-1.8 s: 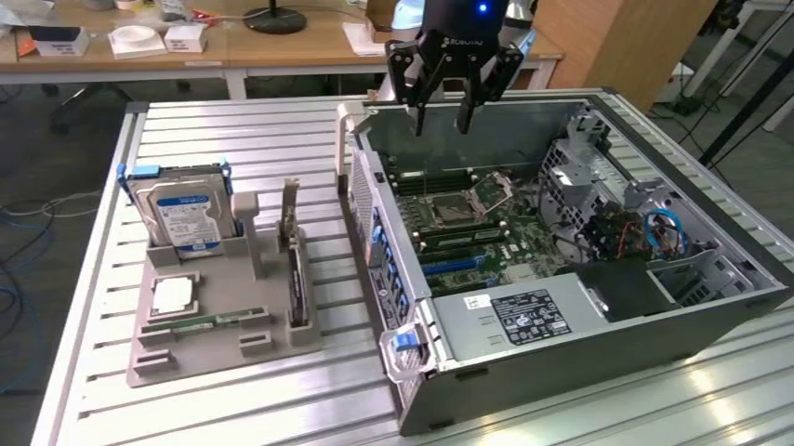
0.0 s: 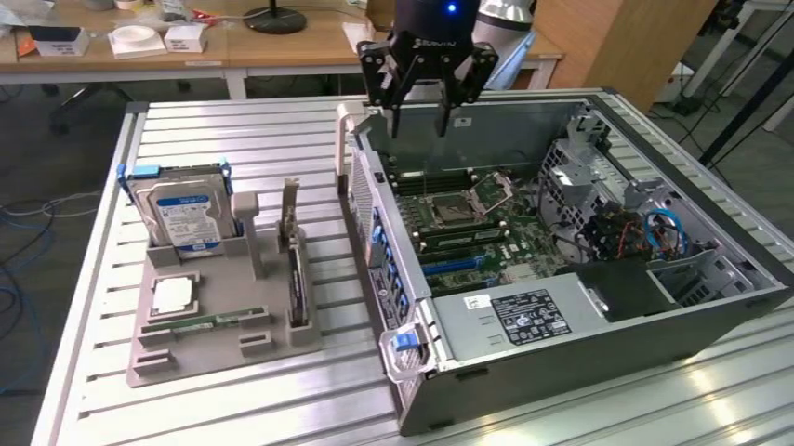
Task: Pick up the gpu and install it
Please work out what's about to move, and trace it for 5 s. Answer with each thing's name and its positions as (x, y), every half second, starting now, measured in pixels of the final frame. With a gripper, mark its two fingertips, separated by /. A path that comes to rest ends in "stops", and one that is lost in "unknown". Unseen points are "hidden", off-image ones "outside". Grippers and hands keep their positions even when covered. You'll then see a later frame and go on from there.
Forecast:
gripper: (435, 132)/(393, 134) (425, 134)/(382, 135) (418, 134)/(374, 136) (412, 135)/(367, 137) (404, 136)/(359, 138) (399, 138)/(354, 139) (390, 139)/(345, 141) (387, 140)/(342, 142) stops

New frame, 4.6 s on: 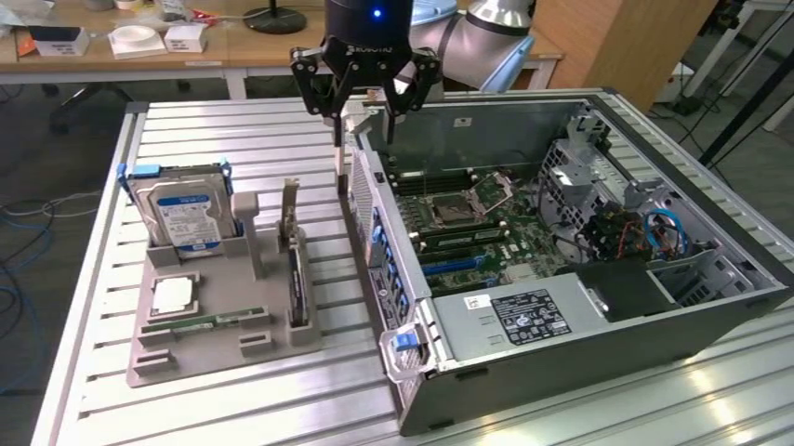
gripper: (384, 141)/(338, 143) (381, 141)/(335, 143) (376, 143)/(330, 144) (371, 144)/(324, 146) (364, 145)/(318, 147) (359, 146)/(313, 148) (354, 147)/(307, 149) (349, 148)/(302, 150) (344, 149)/(297, 151) (339, 150)/(291, 152) (334, 151)/(286, 153)

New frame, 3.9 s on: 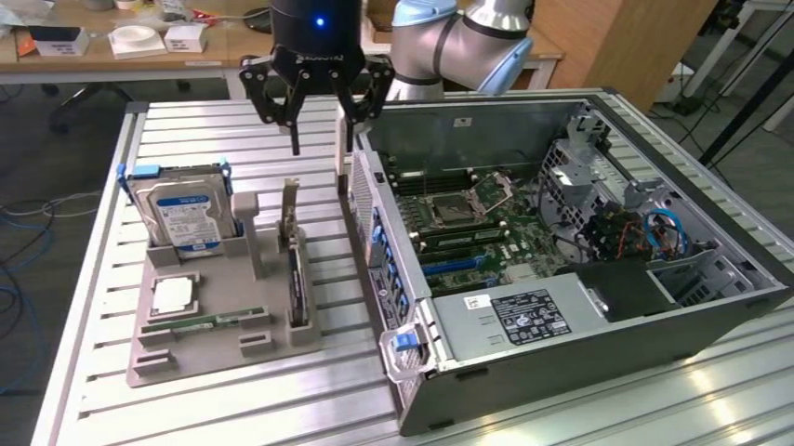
gripper: (345, 149)/(298, 151) (340, 150)/(292, 152) (335, 151)/(287, 153) (329, 152)/(281, 154) (324, 153)/(276, 155) (319, 154)/(271, 156) (315, 155)/(266, 157) (310, 156)/(262, 158) (306, 157)/(257, 159) stops

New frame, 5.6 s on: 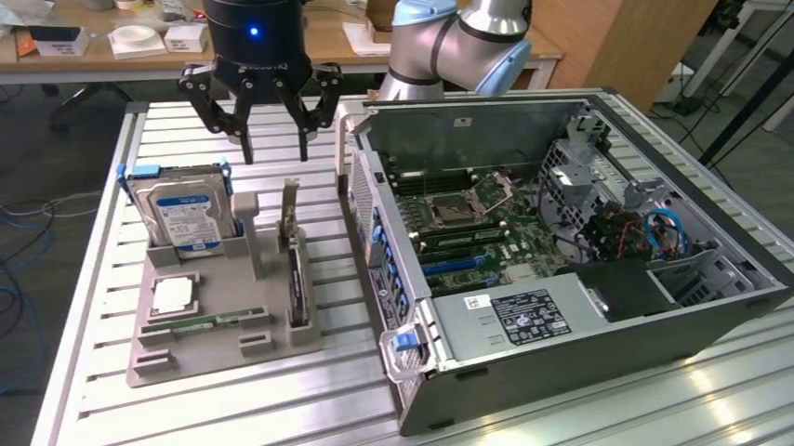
gripper: (301, 158)/(252, 160) (301, 158)/(252, 160) (301, 159)/(252, 161) (301, 160)/(252, 163) (301, 161)/(252, 164) (301, 163)/(253, 166) (302, 165)/(253, 168) (302, 168)/(254, 170) (302, 170)/(254, 173) stops

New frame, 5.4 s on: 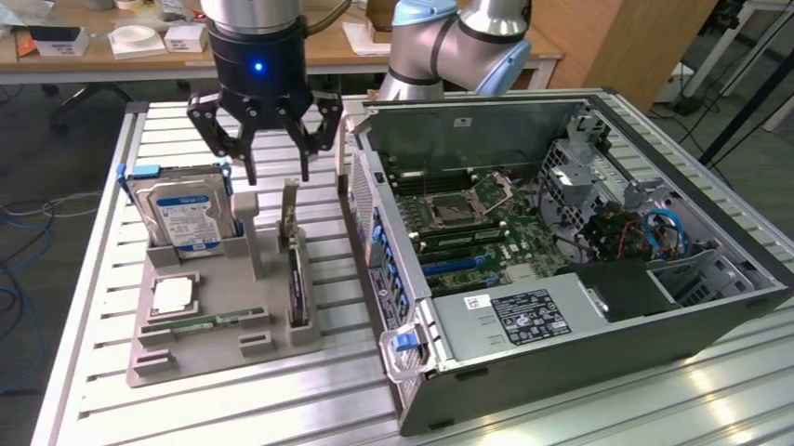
gripper: (303, 178)/(255, 181) (303, 182)/(256, 185) (304, 185)/(256, 188) (304, 188)/(257, 191) (304, 191)/(257, 194) (304, 194)/(257, 197) (305, 197)/(258, 200) (305, 199)/(258, 203) (305, 202)/(259, 205) stops

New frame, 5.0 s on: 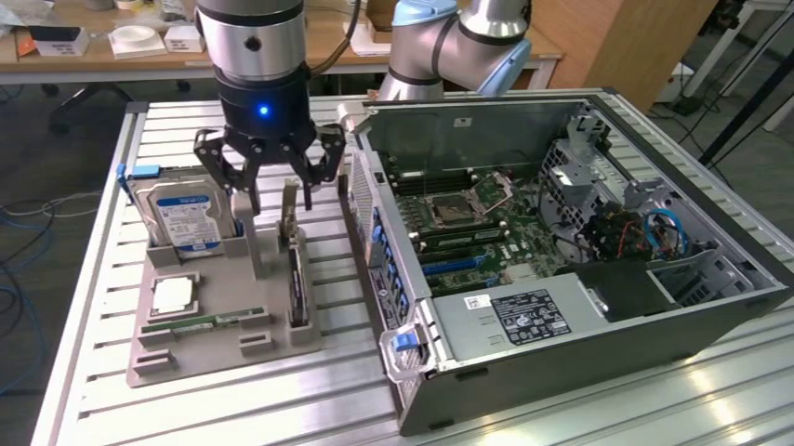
gripper: (306, 206)/(260, 210) (306, 209)/(260, 212) (306, 211)/(260, 215) (307, 214)/(261, 218) (307, 219)/(261, 222) (308, 223)/(262, 227) (308, 227)/(262, 231) (309, 230)/(263, 234) stops

